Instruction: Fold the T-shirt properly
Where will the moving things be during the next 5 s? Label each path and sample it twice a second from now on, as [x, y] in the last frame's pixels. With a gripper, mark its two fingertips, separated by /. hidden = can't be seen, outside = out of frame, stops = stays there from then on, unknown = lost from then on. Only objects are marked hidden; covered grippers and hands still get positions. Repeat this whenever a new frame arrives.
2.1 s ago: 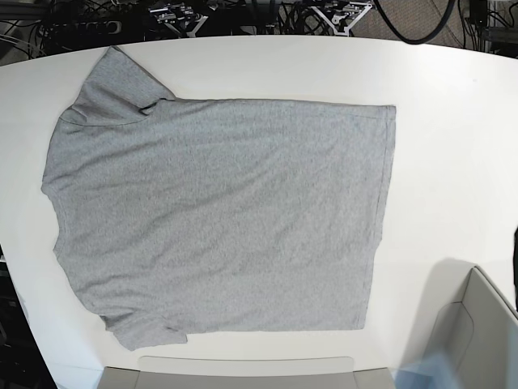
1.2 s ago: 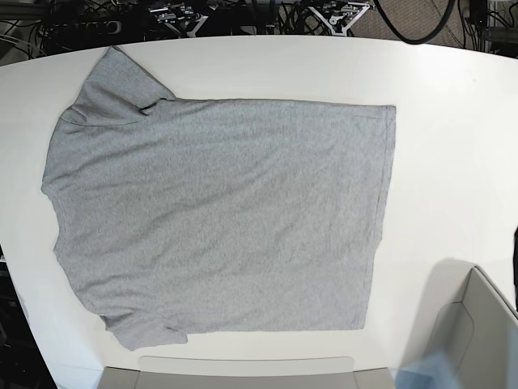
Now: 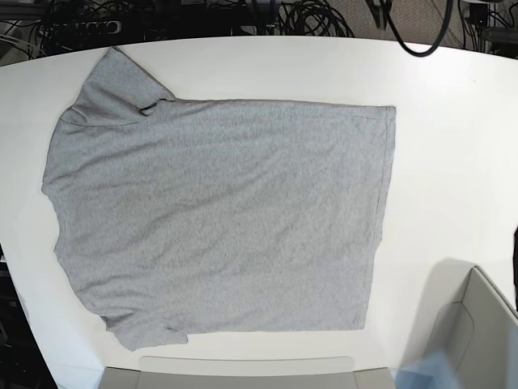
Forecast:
grey T-shirt: [210, 211] [210, 211] [210, 211] [210, 211] [210, 211] [210, 210] [210, 210] [211, 207] [219, 201] [228, 193] [229, 200]
robot's left gripper: [381, 19]/[381, 19] [387, 59]/[387, 59] [386, 62]/[386, 62] [372, 74]/[372, 74] [379, 104]/[379, 104] [373, 107]/[373, 107] [365, 115]/[365, 115] [377, 89]/[377, 89] [381, 92]/[381, 92] [392, 69]/[392, 69] [398, 104]/[398, 104]
robot's right gripper: [160, 10]/[155, 10] [100, 49]/[88, 47] [101, 74]/[90, 70] [130, 77]/[121, 73] [126, 73]/[117, 69] [126, 73]/[117, 70] [119, 70]/[118, 69] [94, 64]/[93, 64] [93, 64]/[92, 64] [88, 74]/[88, 74] [77, 95]/[76, 95]

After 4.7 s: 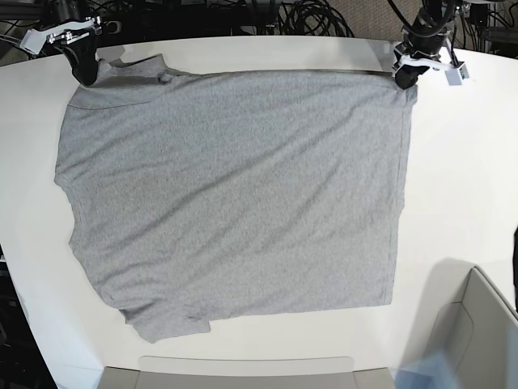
grey T-shirt: [229, 192] [229, 206] [228, 220] [228, 231] [228, 234] [228, 236] [229, 236] [230, 236] [227, 229] [218, 205] [209, 181]
robot's left gripper: [392, 81]/[392, 81] [400, 118]/[400, 118] [387, 166]/[387, 166] [387, 192]/[387, 192] [394, 216]/[394, 216] [387, 215]/[387, 215] [355, 191]/[355, 191] [381, 178]/[381, 178] [375, 149]/[375, 149] [371, 96]/[371, 96] [383, 56]/[383, 56]
robot's right gripper: [86, 83]/[86, 83] [81, 117]/[80, 117] [77, 182]/[76, 182] [73, 214]/[73, 214] [76, 238]/[75, 238] [82, 239]/[66, 240] [111, 197]/[94, 198] [87, 191]/[76, 192] [90, 171]/[88, 172] [58, 145]/[55, 146] [36, 146]/[35, 146]

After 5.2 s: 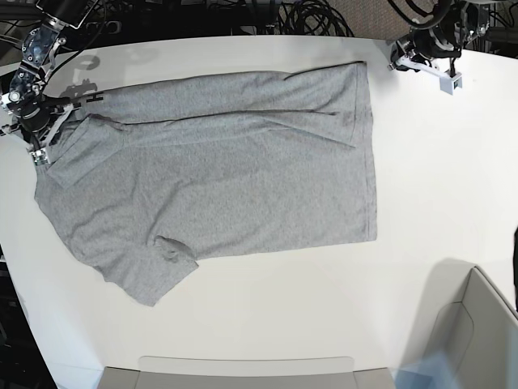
robot's left gripper: [389, 58]/[389, 58] [337, 140]/[337, 140] [317, 134]/[317, 134] [316, 131]/[316, 131] [309, 128]/[309, 128] stops
robot's right gripper: [50, 141]/[48, 141] [33, 189]/[32, 189] [30, 133]/[28, 133] [5, 119]/outside [42, 176]/[42, 176] [51, 161]/[29, 162] [68, 153]/[56, 154] [33, 170]/[33, 170] [40, 161]/[23, 160] [52, 152]/[49, 152] [34, 171]/[33, 171]

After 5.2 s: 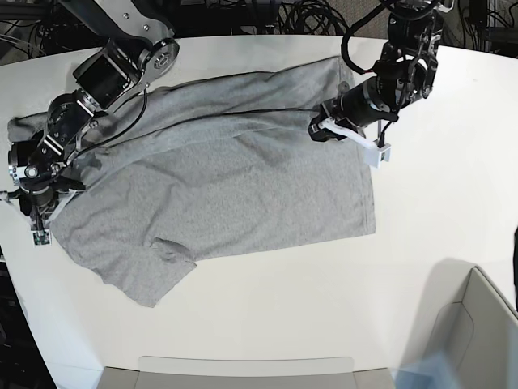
grey T-shirt: [202, 172] [204, 172] [203, 172] [201, 173] [209, 178] [220, 179] [223, 174] [223, 173] [223, 173] [217, 175] [212, 173]
robot's left gripper: [306, 127]/[306, 127] [306, 127]/[306, 127] [297, 121]/[297, 121] [274, 87]/[274, 87] [324, 77]/[324, 77] [357, 77]/[357, 77] [356, 102]/[356, 102] [345, 172]/[345, 172] [343, 168]/[343, 168] stops
robot's right gripper: [39, 208]/[38, 208] [60, 213]/[59, 213] [44, 222]/[33, 223] [65, 164]/[65, 164] [99, 153]/[99, 153] [94, 146]/[94, 147] [94, 145]/[94, 145] [91, 146]/[91, 146] [48, 225]/[48, 226] [141, 226]/[141, 226] [108, 179]/[108, 179]

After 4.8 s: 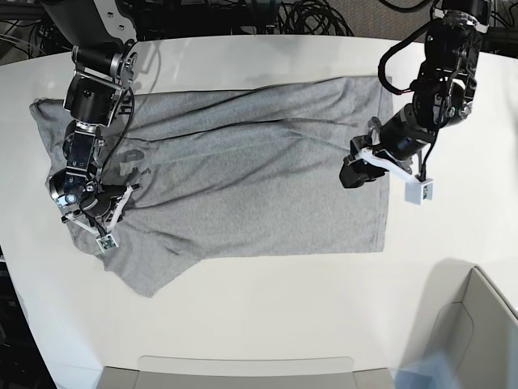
grey T-shirt: [211, 177] [213, 168] [214, 165] [215, 165] [215, 165] [215, 165] [215, 165] [215, 165] [215, 177] [217, 177] [219, 161]
robot's left gripper: [343, 168]/[343, 168] [342, 169]/[342, 169] [368, 250]/[368, 250] [359, 237]/[359, 237] [342, 235]/[342, 235] [338, 229]/[338, 229] [338, 229]/[338, 229] [340, 222]/[340, 222] [363, 234]/[363, 234] [373, 234]/[373, 234] [377, 207]/[377, 207]
robot's right gripper: [116, 210]/[116, 210] [100, 178]/[100, 178] [71, 222]/[55, 228] [65, 230]/[50, 234] [65, 248]/[50, 252] [95, 246]/[80, 247] [103, 235]/[88, 236] [117, 244]/[116, 245] [115, 296]/[114, 296] [114, 277]/[113, 277] [98, 248]/[97, 249]

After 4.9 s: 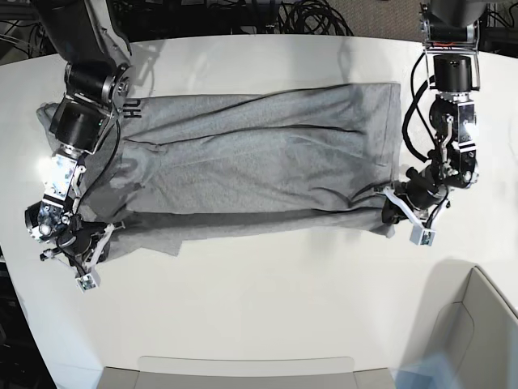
grey T-shirt: [219, 164] [219, 152] [222, 143] [224, 142] [225, 139] stops
robot's left gripper: [378, 214]/[378, 214] [385, 189]/[385, 189] [389, 166]/[389, 166] [383, 135]/[383, 135] [382, 129]/[382, 129] [387, 120]/[387, 120] [388, 116]/[388, 116] [395, 125]/[395, 125] [408, 139]/[408, 139] [395, 114]/[395, 114] [379, 107]/[379, 107]
robot's right gripper: [99, 259]/[98, 260] [85, 233]/[84, 233] [68, 210]/[67, 210] [70, 176]/[69, 177] [68, 155]/[67, 156] [73, 152]/[72, 152] stops

